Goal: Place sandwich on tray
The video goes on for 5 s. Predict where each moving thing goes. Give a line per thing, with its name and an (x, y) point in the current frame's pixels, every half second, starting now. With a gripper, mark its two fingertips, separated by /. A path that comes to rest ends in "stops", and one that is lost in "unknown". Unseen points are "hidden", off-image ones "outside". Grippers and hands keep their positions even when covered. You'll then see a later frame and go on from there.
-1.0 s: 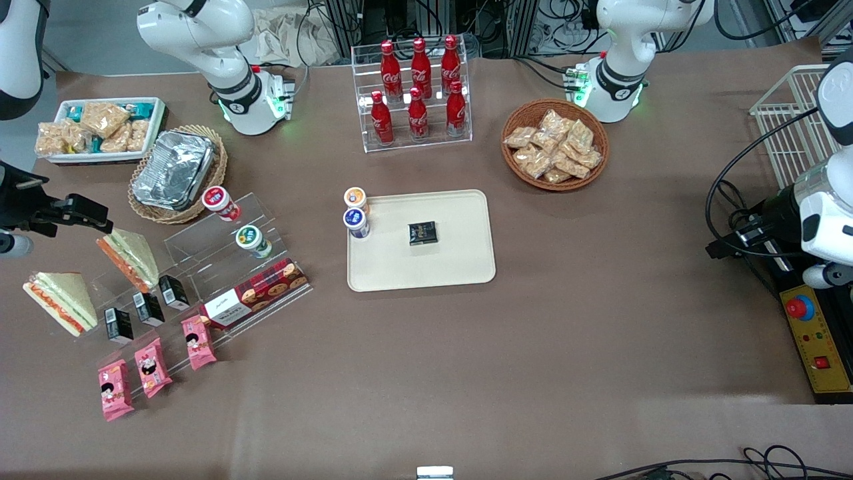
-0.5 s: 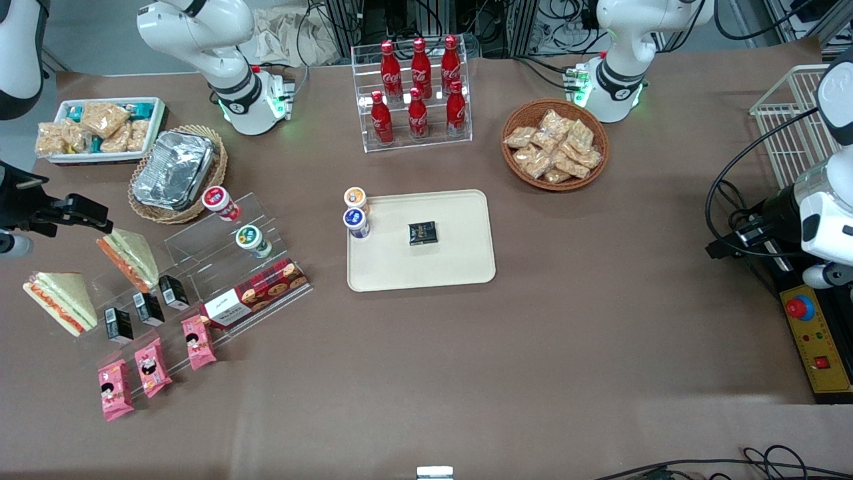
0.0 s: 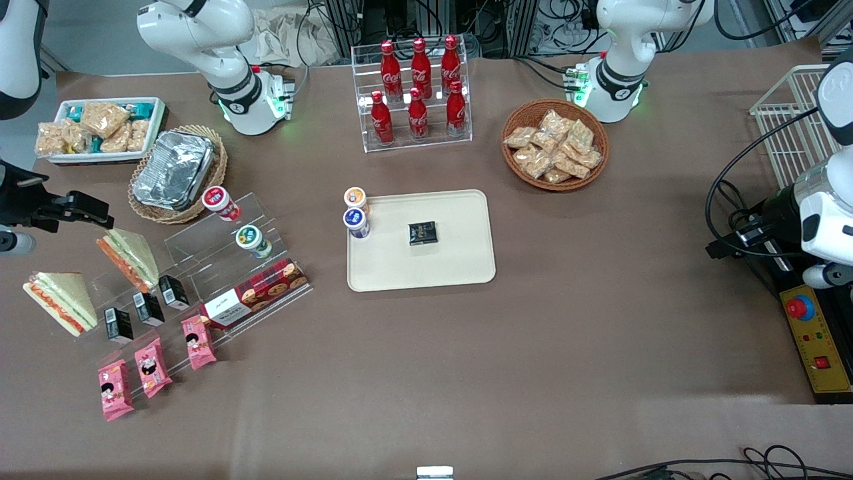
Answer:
wrapped triangular sandwich: (63, 301) (63, 301) (63, 301) (63, 301) (64, 302) (66, 305) (40, 318) (93, 298) (247, 287) (346, 278) (396, 276)
gripper: (60, 228)/(111, 225) (3, 233)/(56, 215) outside/(15, 238) (12, 297)/(54, 270) (44, 309)/(80, 283) (62, 305)/(79, 292) (33, 316)/(44, 308) (88, 296)/(96, 286) (230, 283)/(235, 272) (348, 271)/(350, 261) (399, 282)/(399, 273)

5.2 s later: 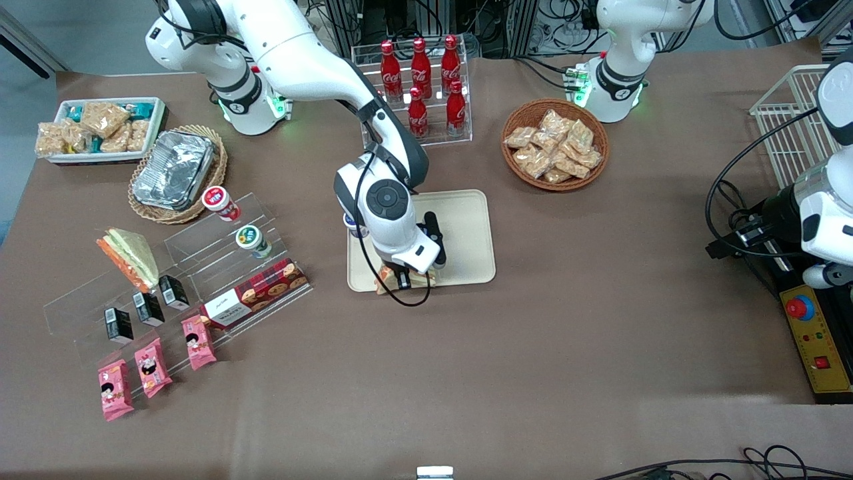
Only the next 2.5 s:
gripper: (403, 280)/(401, 272) (399, 274)/(397, 266) (401, 278)/(396, 258) (371, 280)/(367, 244) (238, 295)/(253, 253) (182, 293)/(223, 264)

